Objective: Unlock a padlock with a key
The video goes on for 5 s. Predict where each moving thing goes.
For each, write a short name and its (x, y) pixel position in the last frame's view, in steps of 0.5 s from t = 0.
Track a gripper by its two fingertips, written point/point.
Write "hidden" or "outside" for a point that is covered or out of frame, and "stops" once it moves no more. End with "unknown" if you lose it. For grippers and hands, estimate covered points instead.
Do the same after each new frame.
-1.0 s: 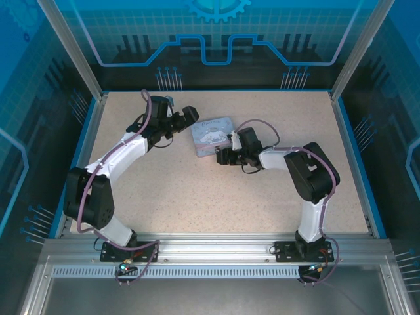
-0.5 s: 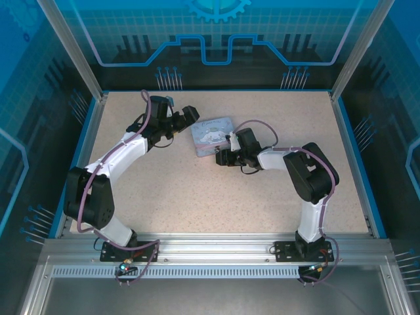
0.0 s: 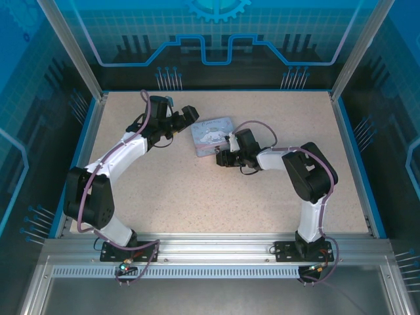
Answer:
light blue cartoon tin box: (213, 136) (213, 136) (213, 136) (215, 138) (220, 144) (221, 146) (222, 146) (223, 146) (223, 146) stops
small blue padlock: (219, 153) (219, 153) (219, 154) (220, 155) (227, 161) (229, 163) (229, 163) (229, 163) (229, 163) (231, 162) (235, 160)
small metal key: hidden hidden (219, 161) (220, 163) (227, 169) (228, 171) (227, 172) (226, 172) (226, 171) (226, 168) (230, 165)
robot's left gripper: (177, 123)/(194, 112) (178, 122)/(195, 111) (178, 122)/(195, 112) (173, 134)/(193, 127) (179, 138)/(200, 133) (182, 145)/(204, 144) (182, 147)/(205, 147) (183, 147)/(205, 147) (183, 147)/(206, 148) (185, 147)/(207, 147) (188, 147)/(210, 147)
robot's right gripper: (217, 157)/(222, 157) (218, 157)/(222, 157) (219, 157)/(220, 157) (222, 159)/(222, 159) (228, 165)/(229, 165) (230, 166)/(231, 166) (231, 166)/(231, 166) (230, 166)/(230, 166) (229, 165)/(229, 165) (231, 161)/(231, 161) (235, 156)/(235, 157)

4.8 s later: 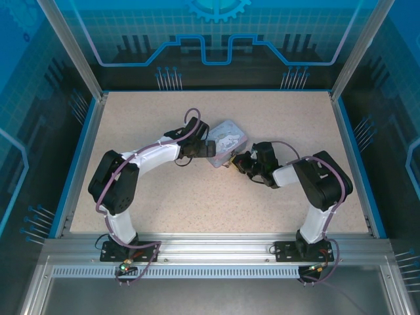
small blue padlock: (232, 161) (240, 158) (248, 159) (259, 172) (272, 180) stops
small metal key: (226, 166) (234, 164) (243, 166) (254, 178) (266, 184) stops
robot's left gripper: (187, 147)/(209, 147) (188, 147)/(210, 147) (189, 147)/(211, 147) (190, 141)/(213, 141) (182, 134)/(206, 132) (158, 133)/(183, 131) (120, 135)/(146, 130) (124, 150)/(147, 146) (132, 145)/(154, 143) stops
robot's right gripper: (233, 158)/(233, 159) (243, 158)/(243, 158) (247, 156)/(247, 156) (259, 175)/(259, 175) (272, 170)/(284, 185) (291, 147)/(305, 163) (299, 137)/(321, 148) (292, 143)/(316, 150) (277, 148)/(300, 149) (277, 145)/(300, 146) (277, 145)/(299, 145)

